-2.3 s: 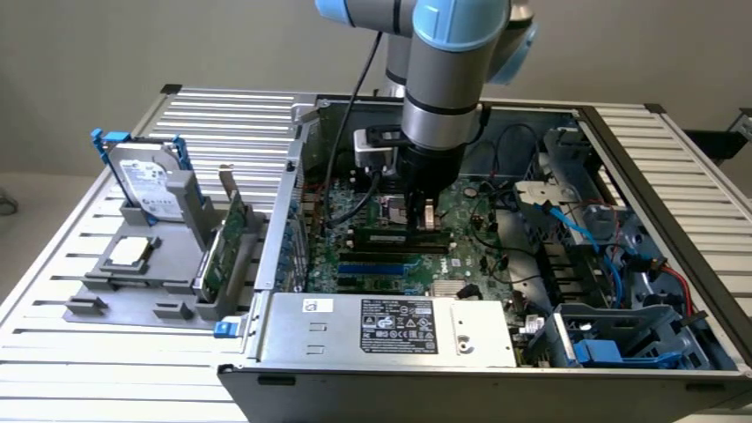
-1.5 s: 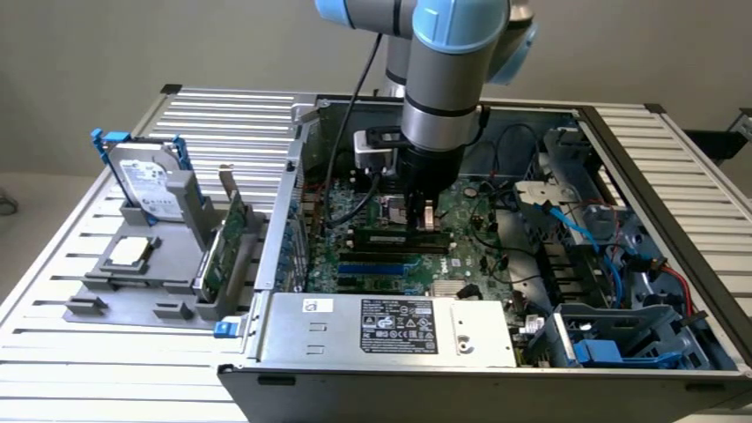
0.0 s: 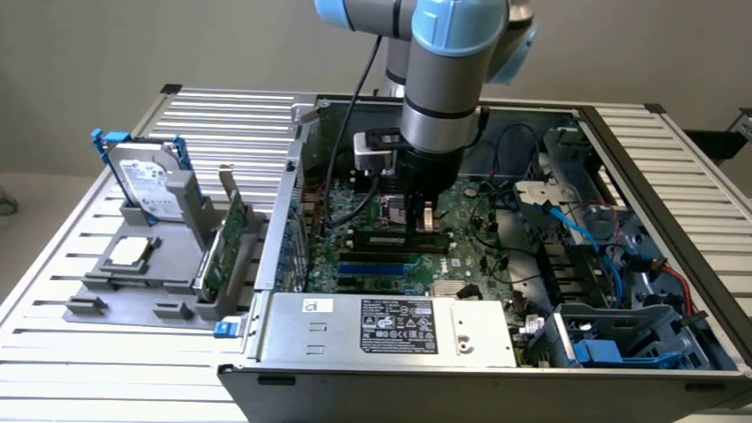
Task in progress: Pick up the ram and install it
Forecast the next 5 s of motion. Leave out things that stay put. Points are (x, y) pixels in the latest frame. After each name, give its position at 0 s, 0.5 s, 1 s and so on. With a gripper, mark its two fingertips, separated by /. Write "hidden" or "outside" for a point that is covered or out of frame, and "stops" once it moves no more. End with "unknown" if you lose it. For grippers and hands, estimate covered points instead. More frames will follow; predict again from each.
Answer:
gripper: (411, 240)/(411, 242) (410, 241)/(411, 242) (410, 241)/(411, 243) (409, 235)/(412, 249) (407, 228)/(412, 249) (405, 222)/(409, 244) (403, 217)/(407, 239) (404, 218)/(407, 233) (404, 223)/(406, 229) stops

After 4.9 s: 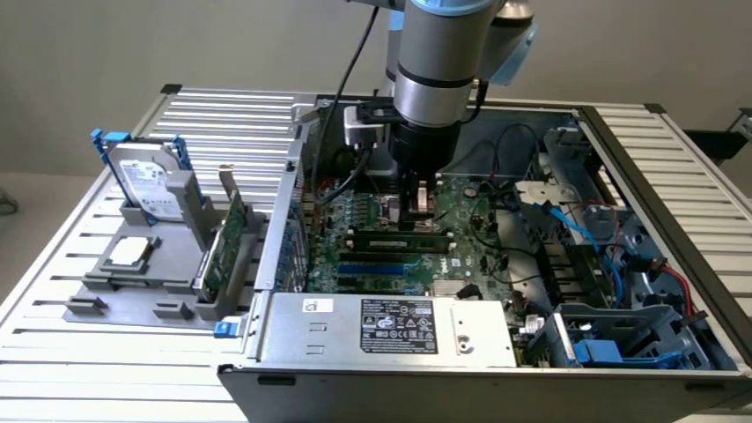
gripper: (405, 226)/(405, 226) (405, 226)/(405, 226) (405, 226)/(405, 226) (401, 229)/(401, 229) (392, 230)/(393, 231) stops

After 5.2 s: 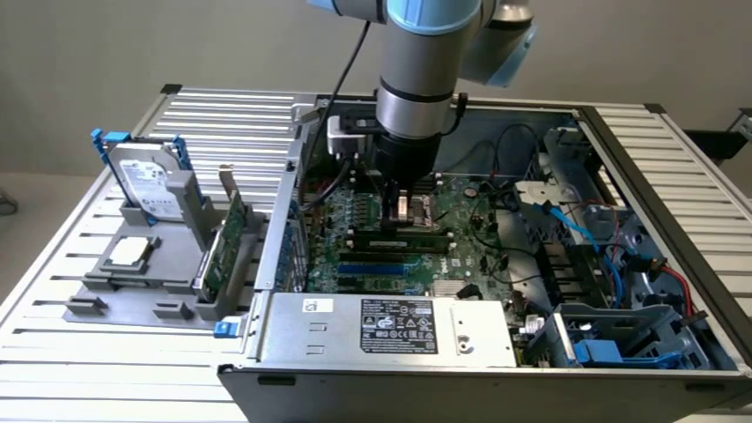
gripper: (387, 232)/(387, 232) (387, 233)/(387, 233) (387, 234)/(387, 234) (387, 235)/(387, 235) (388, 230)/(388, 231) (398, 222)/(399, 222) (414, 222)/(414, 222) (423, 222)/(423, 222) (424, 225)/(424, 225) (425, 229)/(425, 229) (424, 233)/(424, 233)

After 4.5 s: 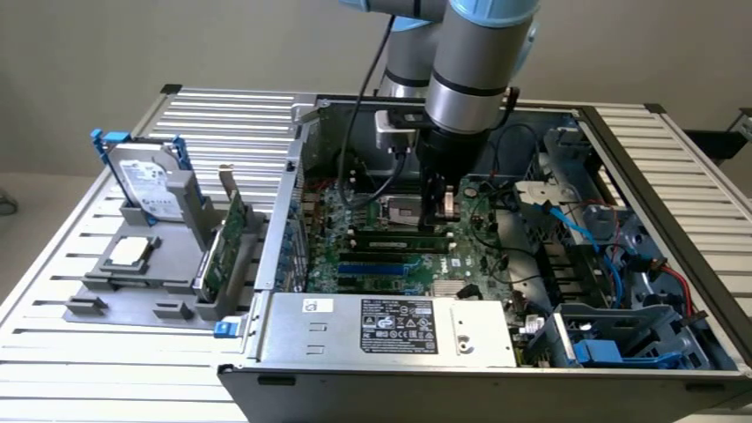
gripper: (425, 229)/(425, 229) (424, 233)/(424, 233) (423, 236)/(424, 236) (423, 236)/(423, 236) (425, 228)/(426, 228) (425, 223)/(425, 224) (415, 225)/(415, 225) (408, 225)/(408, 226) stops

